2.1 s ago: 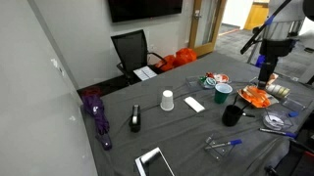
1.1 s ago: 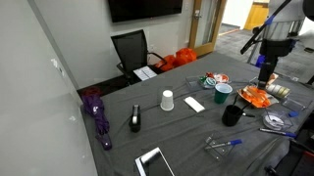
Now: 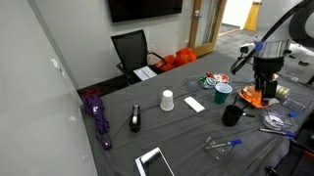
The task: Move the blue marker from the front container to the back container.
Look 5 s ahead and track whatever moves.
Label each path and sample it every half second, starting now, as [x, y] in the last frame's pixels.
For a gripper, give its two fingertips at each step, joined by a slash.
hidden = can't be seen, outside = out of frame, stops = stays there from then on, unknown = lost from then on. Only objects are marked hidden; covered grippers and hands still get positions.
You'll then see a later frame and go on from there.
blue-capped gray marker: [224, 145] [224, 145] [224, 145] [224, 145] [224, 145] [224, 145] [224, 145] [225, 142] [229, 133] [232, 125] [230, 108]
gripper: [257, 90]/[264, 103] [247, 102]/[257, 116] [242, 111]/[252, 125] [242, 112]/[251, 127] [239, 122]/[249, 137] [237, 129]/[246, 144] [235, 135]/[241, 148] [237, 142]/[239, 147] [240, 141]/[242, 144] [250, 130]/[252, 133] [247, 106]/[248, 108]

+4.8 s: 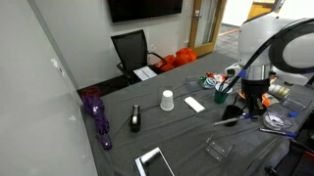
blue-capped gray marker: [234, 120] [225, 91] [222, 85] [220, 81] [218, 77] [206, 75] [201, 74] [199, 74] [197, 75] [197, 77] [196, 80]
gripper: [252, 117]/[253, 119] [242, 92]/[242, 94] [242, 81]/[241, 82] [241, 81]/[240, 82] [234, 78]/[232, 78] [217, 78]/[215, 78] [207, 77]/[205, 76] [202, 77]/[199, 76] [199, 78]/[196, 78] stops

